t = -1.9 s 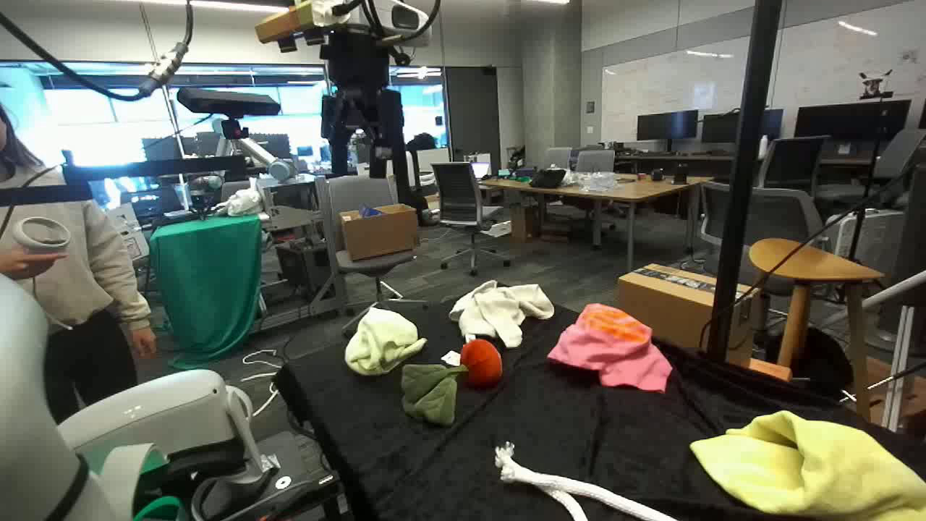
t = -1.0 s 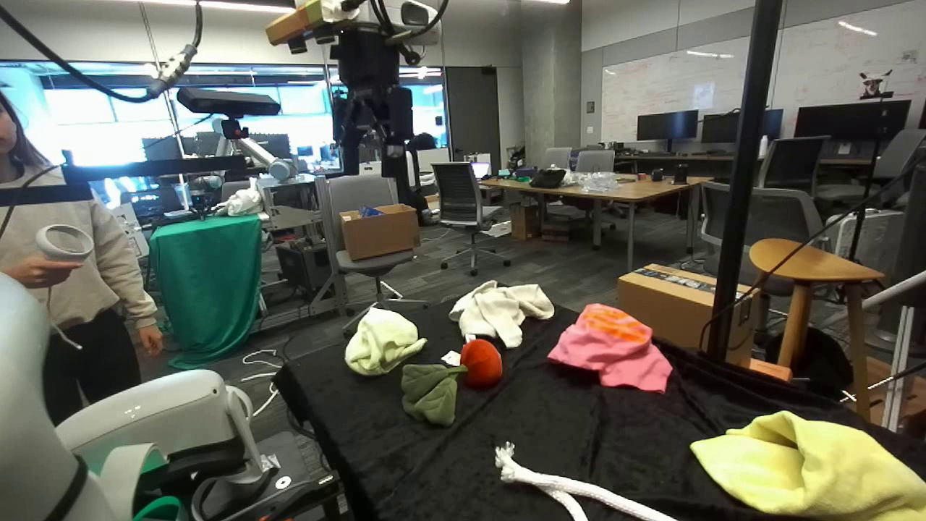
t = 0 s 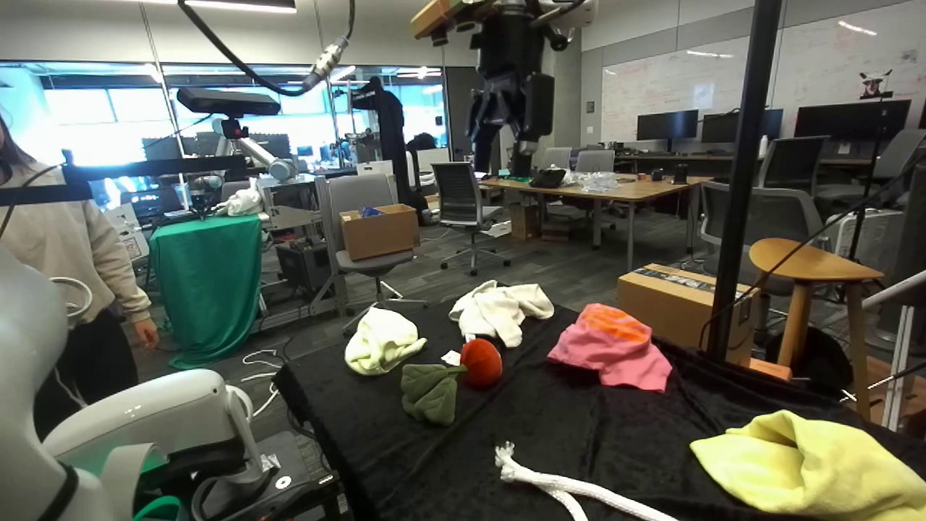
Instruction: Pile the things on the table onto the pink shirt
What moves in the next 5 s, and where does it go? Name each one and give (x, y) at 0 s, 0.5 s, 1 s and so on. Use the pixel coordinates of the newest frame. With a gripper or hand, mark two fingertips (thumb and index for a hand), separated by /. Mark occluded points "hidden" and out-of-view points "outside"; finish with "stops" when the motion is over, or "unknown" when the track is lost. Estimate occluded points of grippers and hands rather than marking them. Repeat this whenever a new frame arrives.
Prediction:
human hand on the right: (142, 340)/(152, 349) (144, 344)/(155, 352) (146, 347)/(157, 356) (149, 351)/(160, 359) (155, 353)/(166, 362) (155, 358)/(165, 368) (156, 359)/(168, 369) (157, 357)/(169, 367) (158, 356)/(170, 365) stops
gripper: (523, 177)/(485, 174) (585, 184)/(543, 179) (651, 159)/(602, 157) (731, 157)/(668, 156) (778, 194)/(707, 184) (783, 225)/(713, 208) (752, 219)/(686, 203) (712, 244)/(655, 224) (703, 286)/(650, 259) (696, 344)/(654, 310) (682, 374)/(655, 340)

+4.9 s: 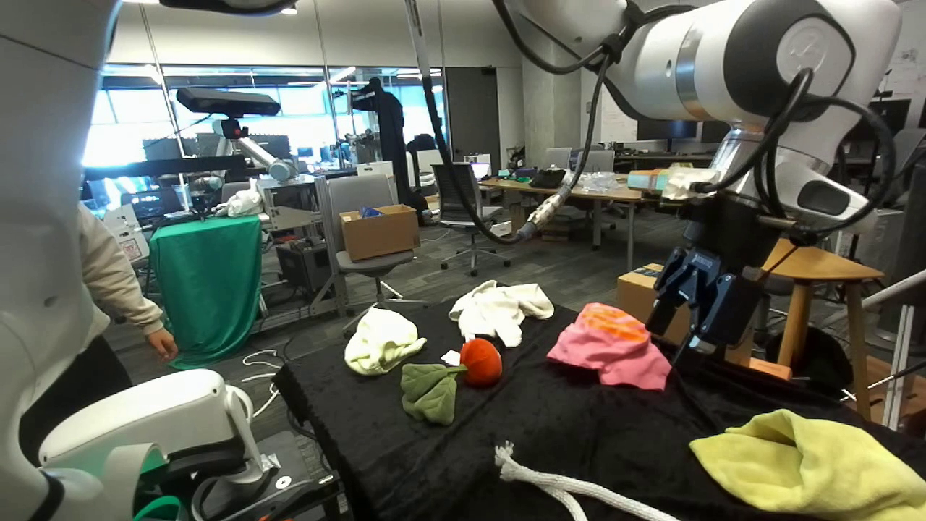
yellow cloth: (810, 466) (810, 466) (810, 466) (810, 466) (810, 466) (810, 466) (810, 466) (812, 465) (812, 457) (812, 449) (812, 441)
gripper: (684, 372)/(655, 337) (679, 387)/(657, 353) (695, 412)/(669, 372) (726, 433)/(694, 391) (760, 471)/(723, 423) (788, 480)/(746, 430) (826, 500)/(779, 447) (838, 484)/(794, 430) (825, 487)/(796, 451) (808, 479)/(804, 474) (775, 418)/(771, 414)

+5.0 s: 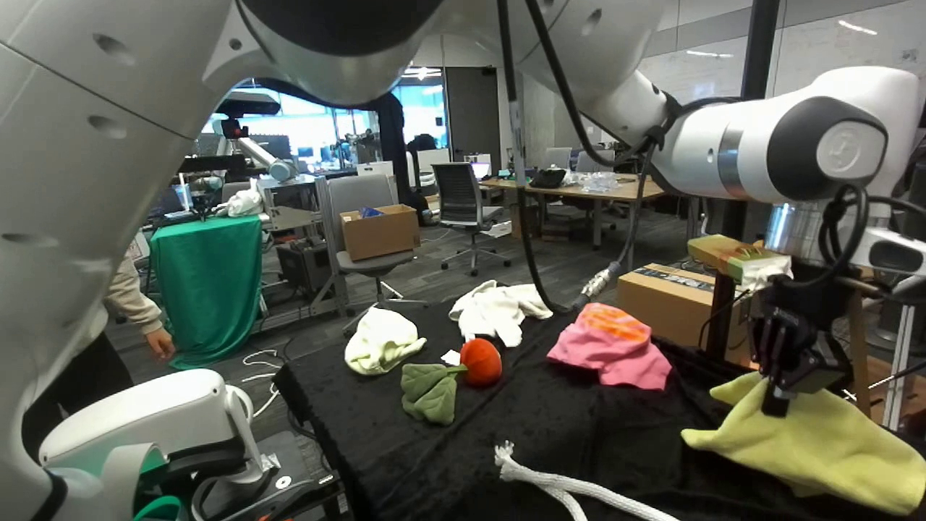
yellow cloth: (812, 441) (744, 375) (677, 308) (613, 253) (573, 237) (575, 252) (584, 272) (589, 277) (596, 281) (603, 322) (600, 375)
human hand on the left: outside outside outside (85, 303)/(107, 309) (110, 310)/(133, 314) (121, 332)/(141, 336) (123, 340)/(142, 344) (129, 349)/(149, 355) (126, 356)/(146, 360) (107, 362)/(124, 370) (58, 379)/(72, 391)
gripper: (775, 418)/(771, 414) (736, 341)/(732, 339) (666, 252)/(662, 252) (598, 204)/(594, 204) (557, 196)/(554, 196) (556, 211)/(553, 210) (567, 245)/(566, 245) (573, 250)/(572, 250) (584, 254)/(583, 253) (589, 261)/(584, 259) (595, 267)/(584, 262)

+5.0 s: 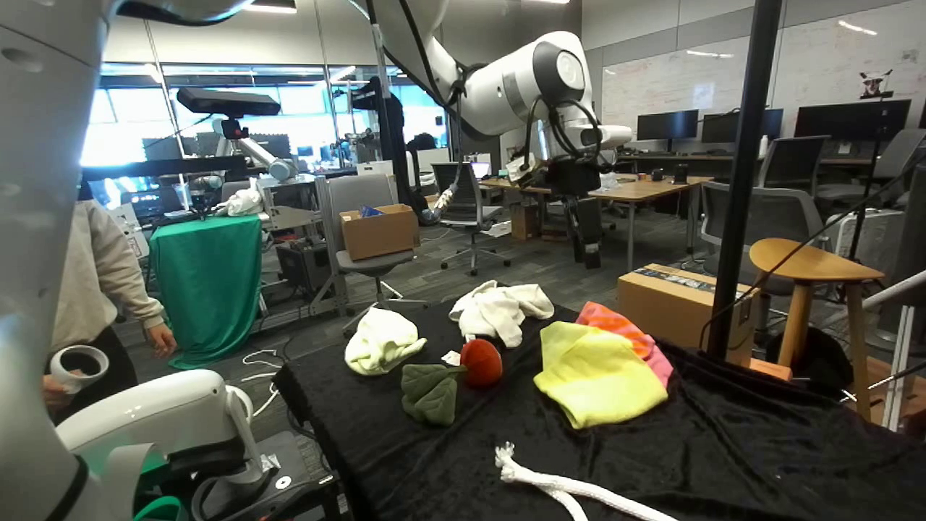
human hand on the right: (158, 347)/(169, 356) (159, 350)/(171, 358) (165, 342)/(176, 351) (145, 339)/(155, 348) (122, 344)/(133, 353) (113, 346)/(125, 355) (112, 346)/(123, 355) stops
gripper: (595, 267)/(584, 262) (609, 321)/(599, 313) (556, 369)/(561, 353) (489, 375)/(512, 353) (468, 417)/(497, 388) (481, 447)/(512, 412) (488, 467)/(521, 429) (493, 490)/(527, 449) (504, 509)/(540, 465) (504, 514)/(539, 468) (502, 519)/(536, 473)

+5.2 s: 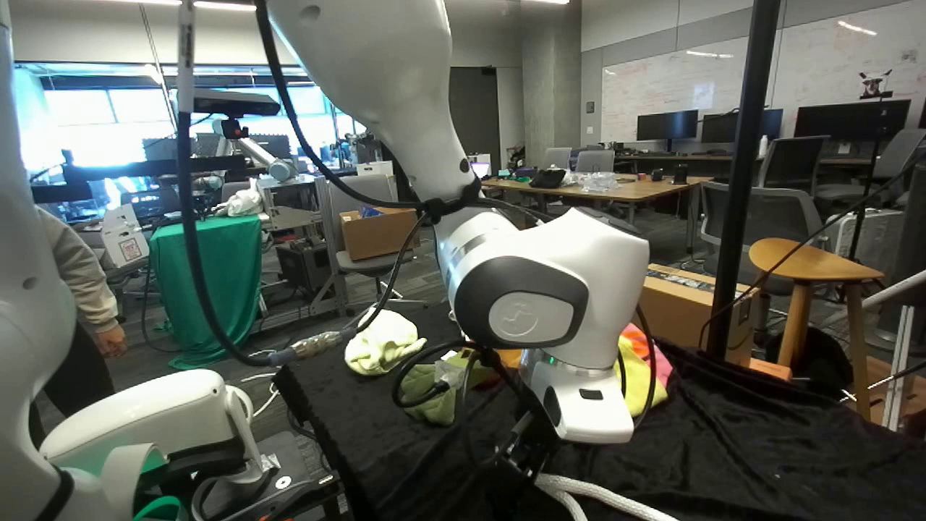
white rope: (579, 493) (580, 496) (578, 502) (576, 508) (580, 500) (587, 480) (607, 464) (621, 448) (625, 423) (612, 421) (613, 434)
gripper: (503, 520)/(536, 474) outside/(541, 480) (519, 520)/(537, 495) (530, 509)/(535, 501) (539, 500)/(542, 493) (527, 470)/(529, 463) (530, 430)/(530, 423) (555, 429)/(553, 426) (558, 399)/(556, 396) (542, 392)/(538, 388) (538, 402)/(524, 388)

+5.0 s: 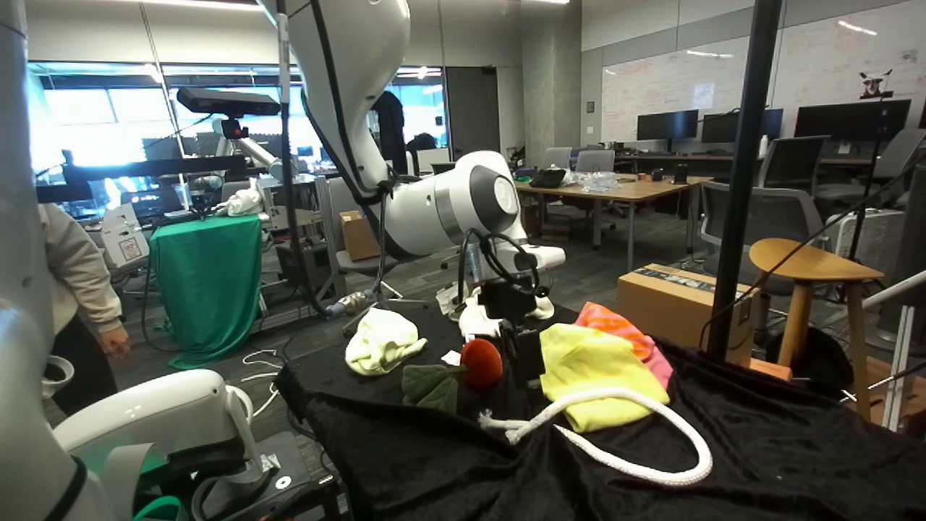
human hand on the left: outside outside outside (104, 342)/(130, 349) (111, 350)/(138, 359) (110, 370)/(134, 379) (99, 383)/(120, 392) (88, 384)/(110, 396) (83, 385)/(105, 398) (75, 382)/(95, 394) (68, 376)/(87, 388)
human hand on the right: (110, 349)/(122, 357) (114, 351)/(125, 360) (119, 348)/(130, 356) (126, 343)/(136, 351) (129, 339)/(139, 348) (131, 337)/(142, 345) (133, 336)/(143, 344) (132, 337)/(142, 345) stops
gripper: (538, 402)/(524, 388) (502, 386)/(491, 366) (447, 343)/(439, 323) (445, 327)/(432, 311) (449, 321)/(434, 307) (459, 334)/(443, 319) (482, 348)/(465, 332) (495, 360)/(478, 344) (488, 365)/(474, 350) (482, 365)/(477, 359) (486, 360)/(484, 357)

